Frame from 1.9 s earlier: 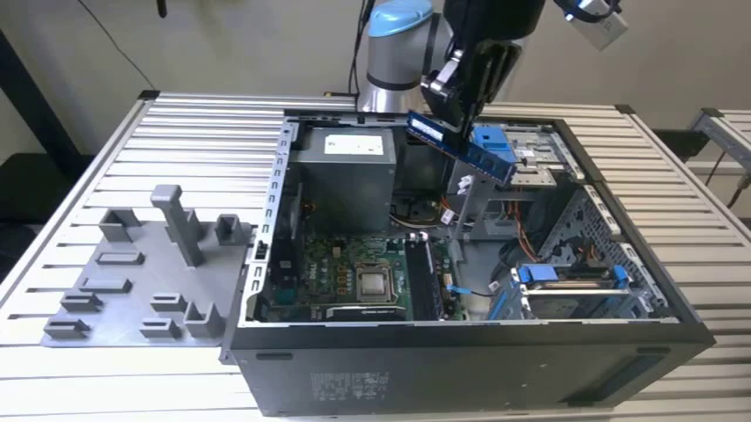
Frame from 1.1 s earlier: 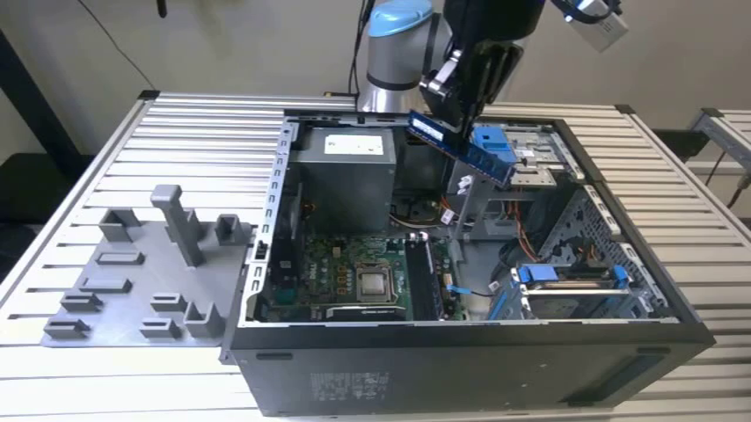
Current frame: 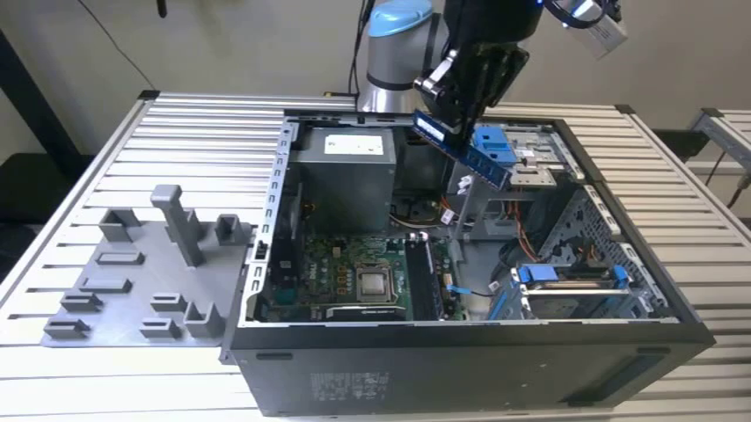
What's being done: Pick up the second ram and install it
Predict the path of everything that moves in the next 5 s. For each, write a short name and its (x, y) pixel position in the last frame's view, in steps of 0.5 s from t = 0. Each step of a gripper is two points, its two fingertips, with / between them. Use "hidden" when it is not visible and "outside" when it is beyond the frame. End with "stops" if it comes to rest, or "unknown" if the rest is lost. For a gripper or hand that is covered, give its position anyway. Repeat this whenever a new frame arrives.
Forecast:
blue RAM stick: (460, 149) (460, 151) (459, 153) (459, 155) (459, 157) (458, 160) (457, 165) (457, 169) (456, 173) (456, 177) (456, 181)
gripper: (456, 145)/(454, 146) (457, 146)/(454, 147) (457, 148)/(454, 149) (458, 150)/(454, 151) (458, 151)/(454, 152) (457, 154)/(454, 154) (457, 157)/(453, 157) (457, 159)/(453, 160) (457, 162)/(453, 163) stops

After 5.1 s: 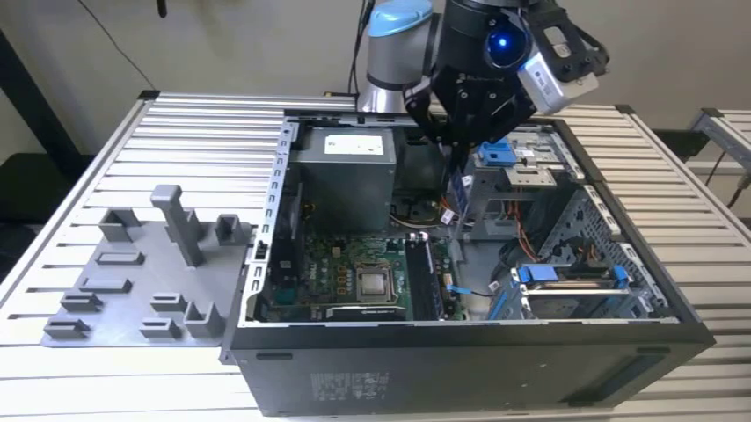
blue RAM stick: (456, 182) (456, 183) (456, 186) (454, 190) (453, 195) (452, 200) (452, 205) (452, 207) stops
gripper: (455, 169)/(451, 169) (455, 171)/(451, 171) (454, 172)/(451, 172) (453, 177)/(449, 177) (452, 182)/(448, 182) (451, 187)/(447, 187) (450, 191)/(447, 191) (450, 192)/(447, 192) stops

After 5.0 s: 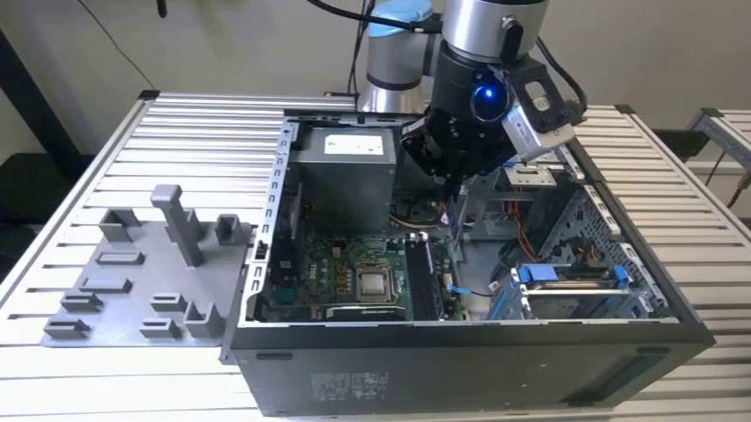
blue RAM stick: (451, 212) (449, 216) (447, 221) (445, 226) (443, 230) (441, 235) (440, 238) stops
gripper: (449, 197)/(446, 197) (448, 202)/(444, 202) (447, 208)/(443, 208) (445, 214)/(442, 214) (444, 218)/(440, 218) (441, 223)/(438, 223) stops

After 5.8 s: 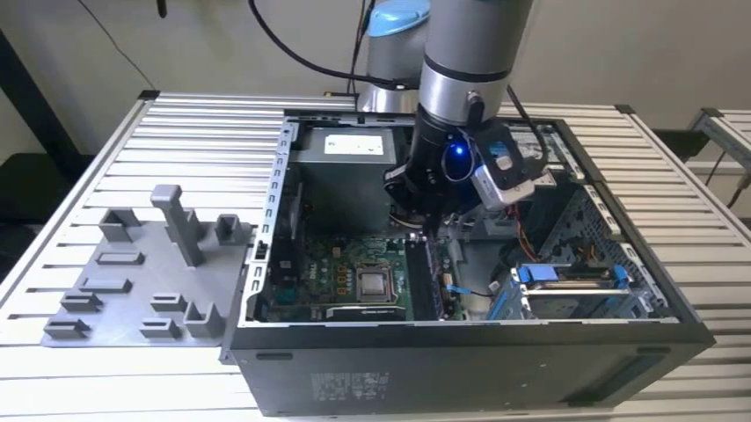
blue RAM stick: (431, 246) (429, 250) (427, 254) (426, 258) (424, 262) (423, 265) (422, 267) (421, 270) stops
gripper: (430, 232)/(426, 232) (427, 234)/(423, 234) (426, 238)/(422, 238) (425, 243)/(422, 243) (424, 249)/(420, 249) (422, 254)/(419, 254) (421, 257)/(418, 257) (420, 260)/(417, 260) stops

